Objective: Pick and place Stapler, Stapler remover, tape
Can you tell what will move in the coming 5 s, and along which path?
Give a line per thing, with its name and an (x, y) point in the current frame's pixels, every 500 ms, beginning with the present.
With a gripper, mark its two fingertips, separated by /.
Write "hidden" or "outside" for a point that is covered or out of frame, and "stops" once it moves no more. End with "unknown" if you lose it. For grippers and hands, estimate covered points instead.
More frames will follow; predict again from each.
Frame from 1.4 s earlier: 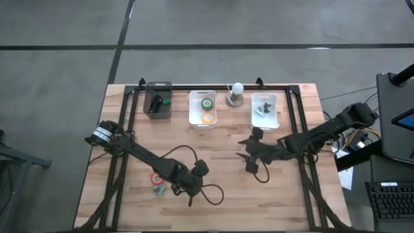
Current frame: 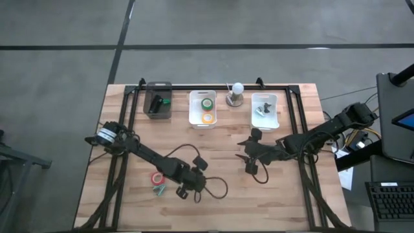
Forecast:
robot's left gripper: (201, 179)/(198, 184) (200, 179)/(198, 184) (195, 161)/(194, 164) (172, 109)/(173, 112) (160, 96)/(162, 98) (162, 102)/(164, 104) (159, 102)/(164, 106) (164, 112)/(170, 117) (163, 148)/(165, 156) (156, 163)/(158, 172) (156, 167)/(158, 176)

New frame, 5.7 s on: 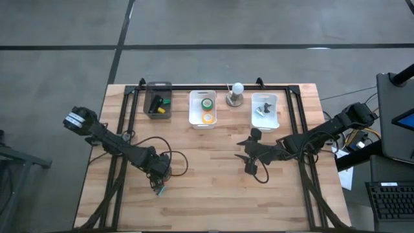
red tape roll: hidden hidden (188, 154) (201, 124) (208, 105) (209, 105) (207, 113) (207, 116) stops
robot's left gripper: (157, 167)/(159, 175) (170, 165)/(170, 166) (185, 152)/(186, 155) (200, 118)/(200, 121) (205, 89)/(207, 91) (206, 103)/(207, 105) (204, 110)/(205, 112) (203, 110)/(206, 114) (203, 110)/(206, 116) (183, 141)/(185, 150) (157, 173)/(160, 181)

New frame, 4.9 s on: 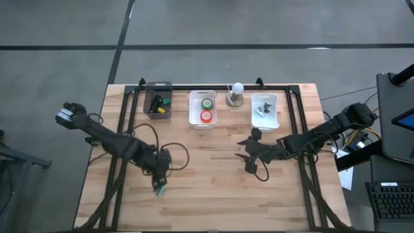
teal staple remover: (159, 190) (159, 190) (159, 190) (159, 189) (160, 189) (169, 186) (193, 176) (212, 170) (219, 166) stops
robot's left gripper: (163, 168)/(165, 176) (149, 176)/(152, 183) (152, 180)/(156, 187) (154, 183)/(157, 189) (153, 184)/(156, 190) (162, 187)/(163, 188) (192, 172)/(192, 172) (210, 164)/(210, 164) (215, 162)/(215, 162) stops
robot's right gripper: (235, 154)/(237, 144) (235, 154)/(237, 144) (235, 154)/(237, 144) (235, 154)/(237, 144) (235, 154)/(237, 144) (235, 154)/(237, 144) (231, 160)/(232, 151) (226, 171)/(224, 161) (223, 174)/(221, 164) (223, 173)/(220, 163) (220, 170)/(219, 164)

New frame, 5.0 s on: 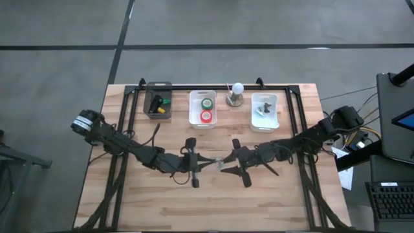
teal staple remover: (219, 164) (219, 164) (219, 164) (229, 152) (246, 132) (260, 116) hidden hidden (258, 118) stops
robot's left gripper: (215, 160)/(215, 160) (215, 160)/(215, 160) (215, 160)/(215, 161) (214, 156)/(215, 164) (214, 155)/(215, 165) (213, 154)/(215, 165) (213, 153)/(215, 163) (213, 153)/(215, 163) (213, 151)/(215, 160) (218, 143)/(218, 143) (205, 137)/(205, 137)
robot's right gripper: (220, 170)/(219, 164) (220, 169)/(219, 165) (220, 167)/(220, 167) (219, 165)/(219, 165) (224, 151)/(224, 151) (258, 116)/(258, 116) (260, 117)/(260, 117) (262, 119)/(262, 119) (258, 119)/(262, 117) (240, 130)/(240, 130) (239, 142)/(239, 142)

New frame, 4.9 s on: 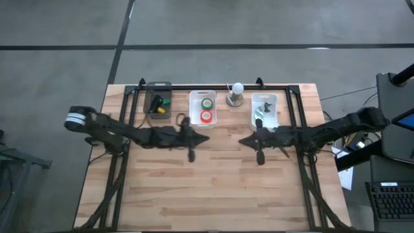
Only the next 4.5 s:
robot's left gripper: (210, 137)/(210, 138) (186, 138)/(186, 138) (176, 137)/(176, 137) (172, 138)/(172, 139) (169, 136)/(169, 136) stops
robot's right gripper: (237, 142)/(237, 142) (250, 142)/(250, 142) (256, 145)/(256, 145) (261, 149)/(261, 149) stops

